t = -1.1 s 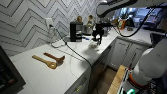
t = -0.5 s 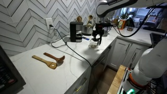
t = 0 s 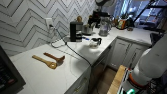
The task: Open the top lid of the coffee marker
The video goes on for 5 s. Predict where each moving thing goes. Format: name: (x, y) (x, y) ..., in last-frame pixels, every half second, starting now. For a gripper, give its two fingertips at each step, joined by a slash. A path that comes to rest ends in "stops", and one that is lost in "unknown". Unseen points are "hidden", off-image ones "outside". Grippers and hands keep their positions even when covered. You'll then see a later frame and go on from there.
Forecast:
gripper: (96, 28)/(90, 28) (94, 22)/(88, 22) (94, 21)/(88, 19) (93, 22)/(87, 18) (90, 24)/(85, 19) (89, 24)/(84, 20) (86, 25)/(81, 21) (84, 23)/(80, 19) (84, 23)/(80, 19) (83, 23)/(79, 19) (83, 23)/(78, 18)

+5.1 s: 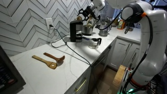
black coffee maker lid: (76, 22) (75, 20) (74, 19) (73, 18) (72, 17) (71, 16) (70, 16) stops
gripper: (82, 22)/(78, 17) (80, 20)/(75, 14) (78, 18)/(72, 13) (75, 18)/(70, 13) (73, 16)/(68, 12) (71, 16)/(66, 12) (70, 14)/(65, 10) (69, 13)/(64, 10) (69, 13)/(63, 9) (68, 13)/(63, 10) (71, 10)/(65, 8)

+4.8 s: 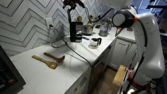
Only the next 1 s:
gripper: (69, 11)/(64, 9) (75, 8)/(69, 7) (81, 4)/(75, 4)

